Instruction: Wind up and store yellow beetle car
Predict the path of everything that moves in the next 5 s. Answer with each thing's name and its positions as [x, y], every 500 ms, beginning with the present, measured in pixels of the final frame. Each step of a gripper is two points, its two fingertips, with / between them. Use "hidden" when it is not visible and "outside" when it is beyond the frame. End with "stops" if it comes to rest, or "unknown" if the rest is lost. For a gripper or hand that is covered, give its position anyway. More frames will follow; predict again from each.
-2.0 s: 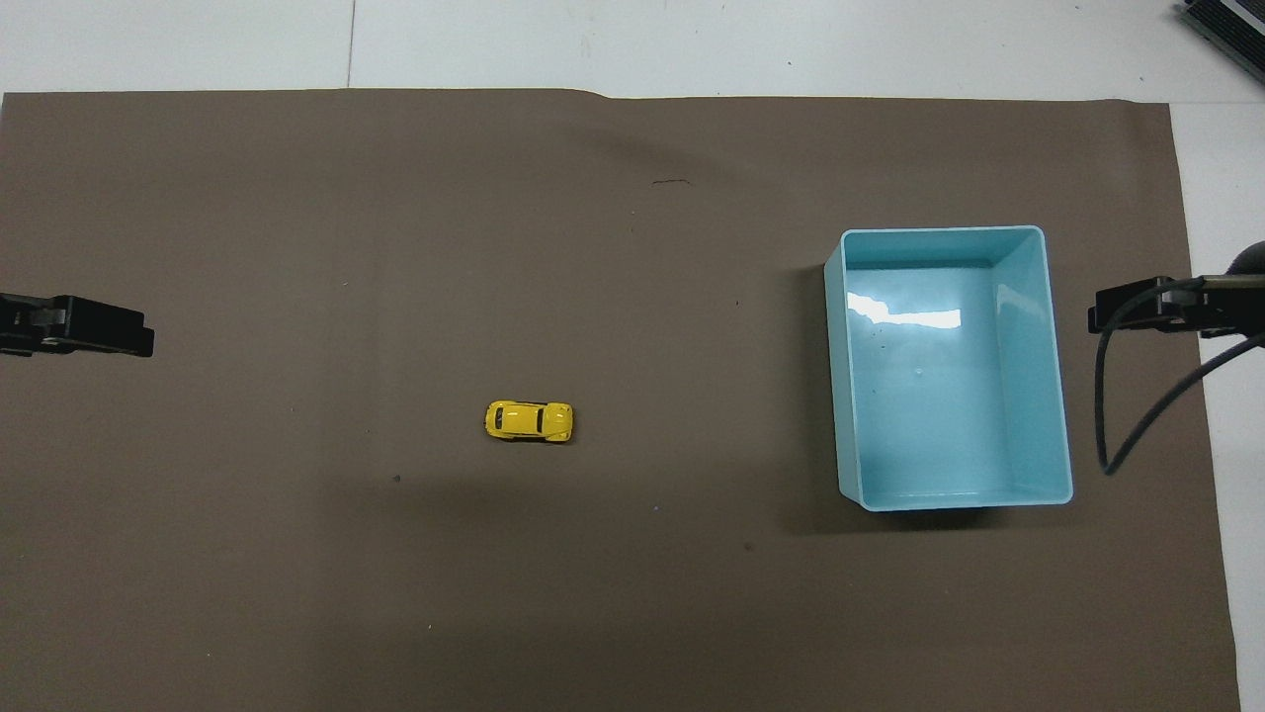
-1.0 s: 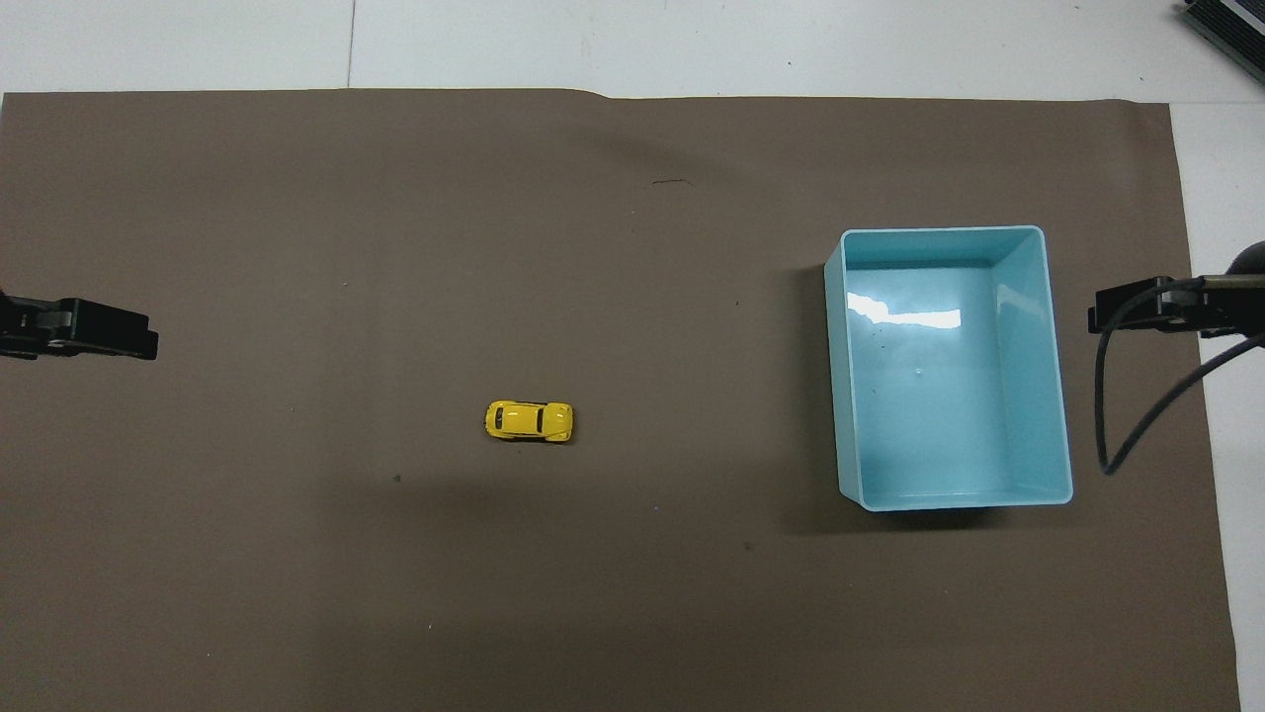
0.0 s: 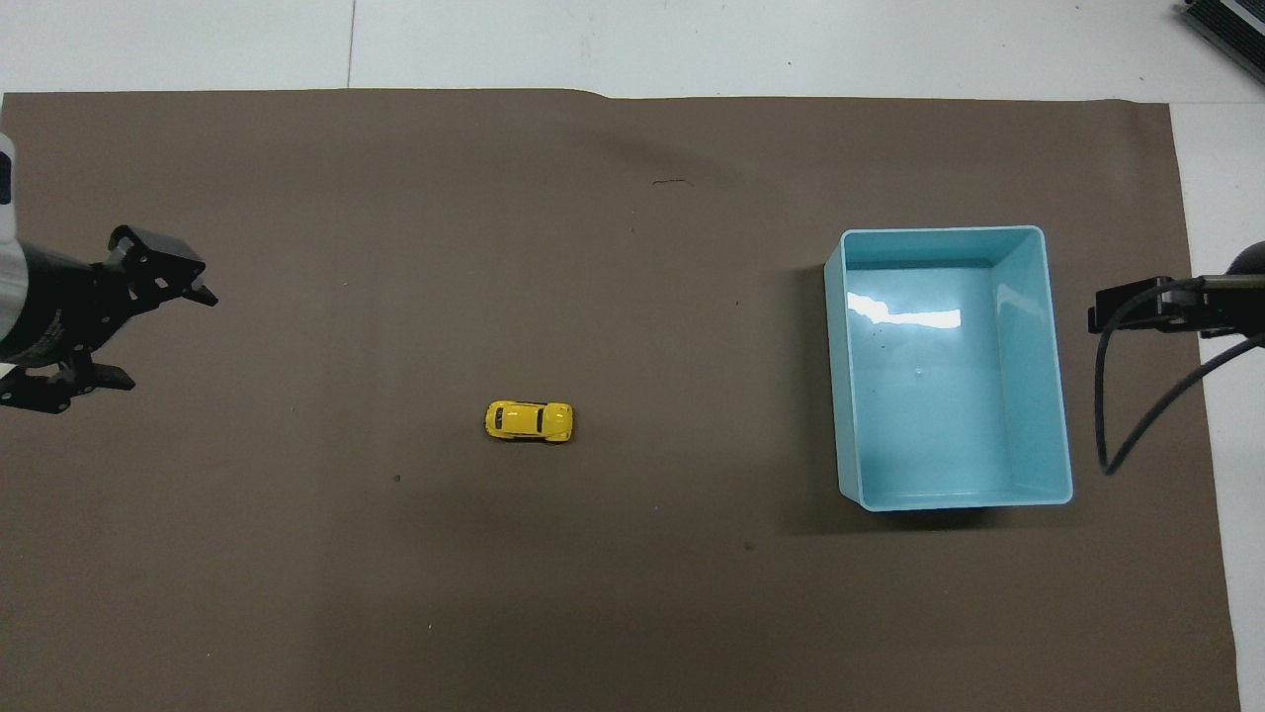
yellow toy beetle car: [530, 421] [530, 421] [530, 421] [530, 421] [530, 421] [530, 421] [530, 421] [530, 420] [520, 418] [482, 421] [424, 426]
robot's left gripper: [200, 295]/[122, 374] [242, 280]/[210, 378] [313, 296]/[314, 391] [417, 338]/[424, 422] [496, 342]/[507, 415] [515, 364]/[523, 434] [516, 379]/[523, 445] [520, 396]/[524, 433] [513, 398]/[517, 428] [471, 402]/[479, 431] [405, 409]/[415, 437]

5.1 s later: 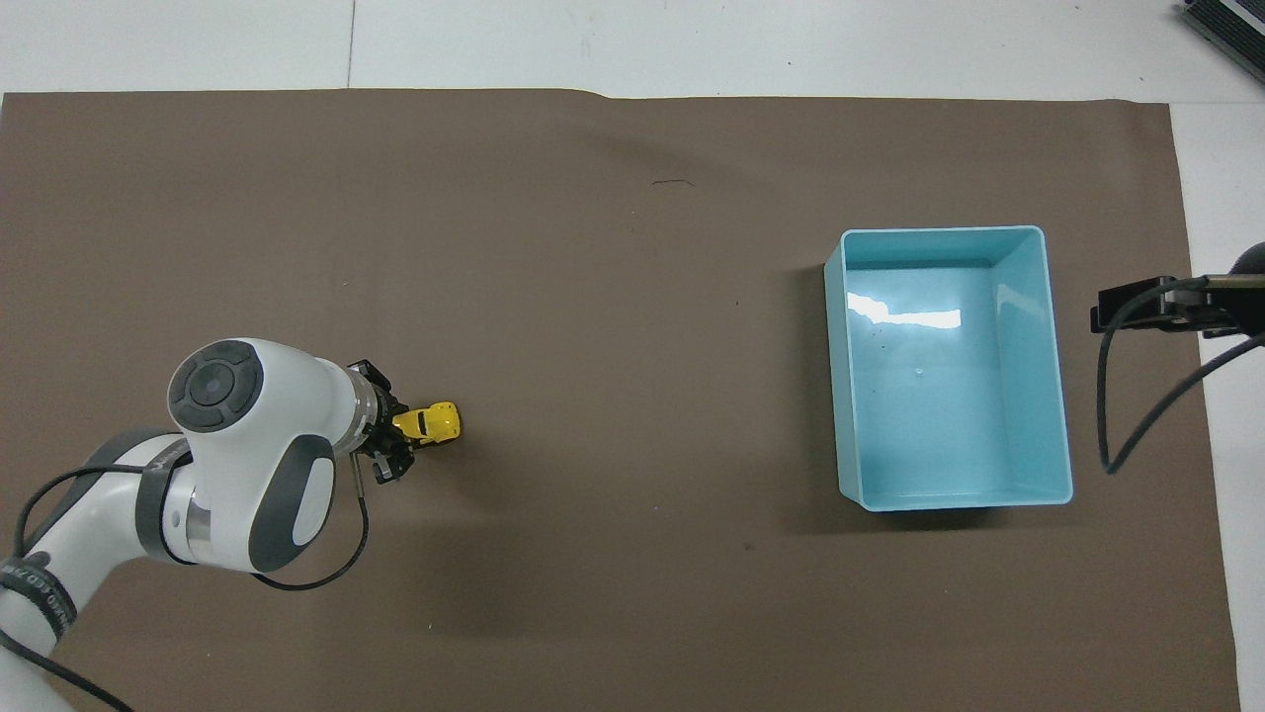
yellow toy beetle car: [417, 427] [410, 427] [510, 403] [697, 350] [782, 326] stops
robot's left gripper: [398, 409]/[408, 438] [376, 411]/[386, 441] [359, 374]/[379, 441] [351, 335]/[373, 405] [300, 258]/[331, 334] [292, 227]/[308, 313] [240, 207]/[230, 301] [189, 184]/[153, 277] [179, 185]/[112, 258] [176, 240]/[78, 270] [177, 302]/[75, 310]
robot's right gripper: [1206, 323]/[1100, 319] [1205, 323]/[1099, 319] [1205, 323]/[1099, 319] [1209, 325]/[1103, 321] [1199, 335]/[1093, 324] [1174, 365]/[1074, 324] [1083, 390]/[1001, 323] [944, 383]/[895, 304] [857, 364]/[829, 288] [813, 358]/[800, 284] [801, 360]/[785, 291]

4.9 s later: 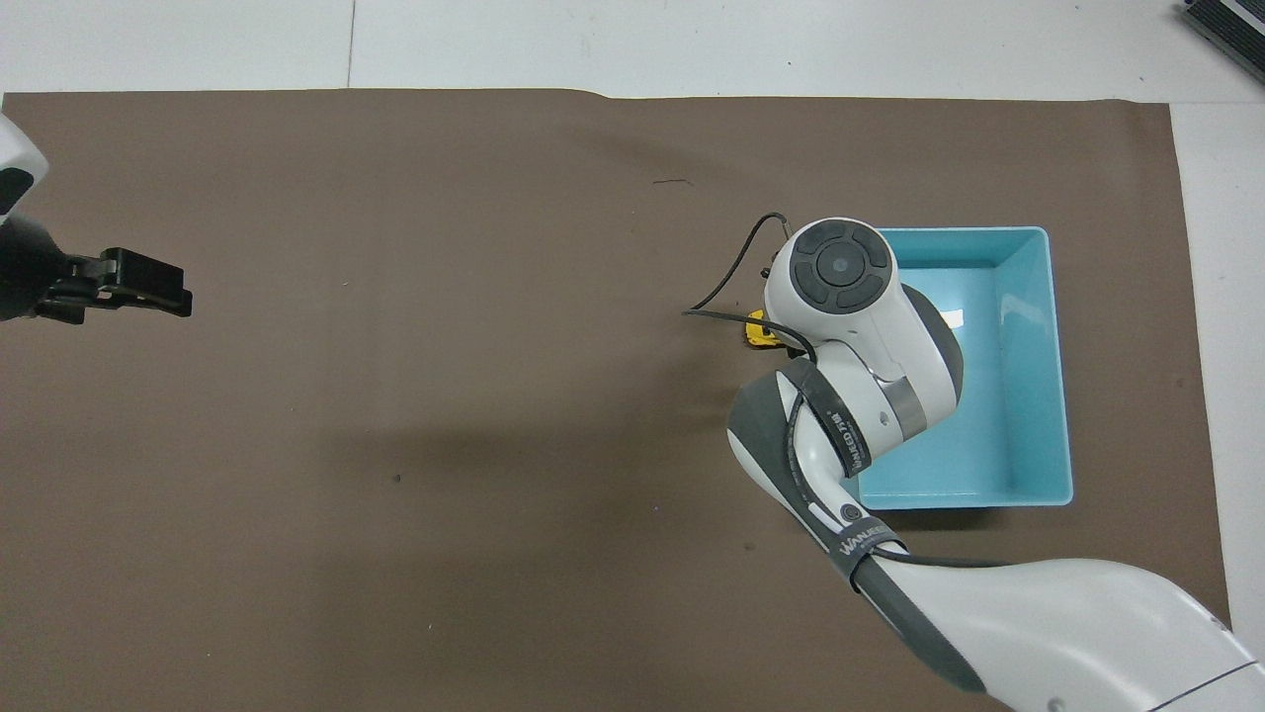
yellow toy beetle car: [789, 326] [789, 326] [789, 326] [789, 326] [761, 330] [757, 314] [776, 303] [813, 330] [881, 327] [942, 339] [952, 378]
robot's left gripper: [177, 302]/[75, 310] [172, 300]/[65, 305] [153, 348]/[41, 352] [149, 336]/[37, 340] [145, 342]/[31, 338] [147, 351]/[32, 353] [138, 349]/[23, 355] stops
robot's right gripper: [800, 360]/[785, 291] [806, 361]/[789, 293] [807, 362]/[791, 297] [803, 351]/[795, 298] [771, 347]/[765, 315] [769, 328]/[760, 293] [792, 316]/[778, 279] [835, 332]/[805, 306] [901, 327]/[863, 314] [961, 330]/[922, 325] [969, 370]/[933, 374]

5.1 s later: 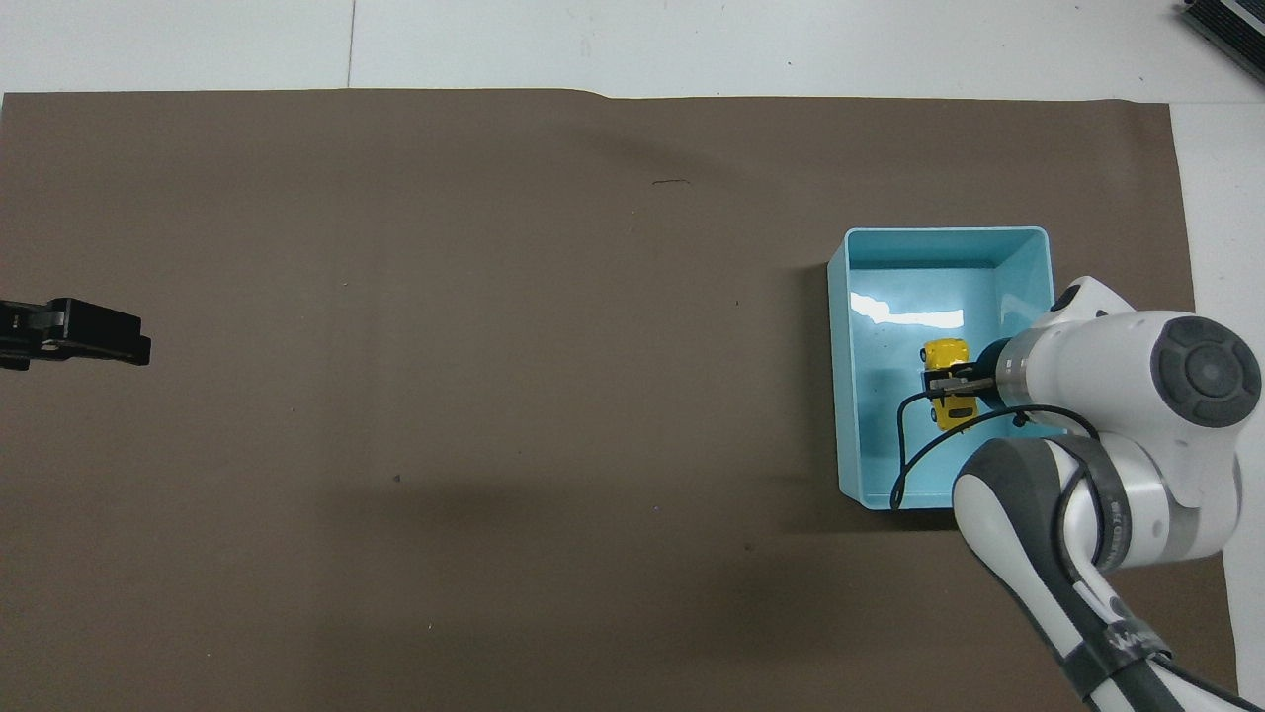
yellow toy beetle car: [951, 384] [947, 406] [941, 416] stops
robot's right gripper: [968, 375]/[932, 379] [965, 397]/[932, 402] [960, 406]/[923, 411] [994, 376]/[924, 387] [1111, 349]/[1030, 354] [1120, 345]/[1024, 344] [1179, 381]/[1068, 381] [1200, 381]/[1085, 380] stops

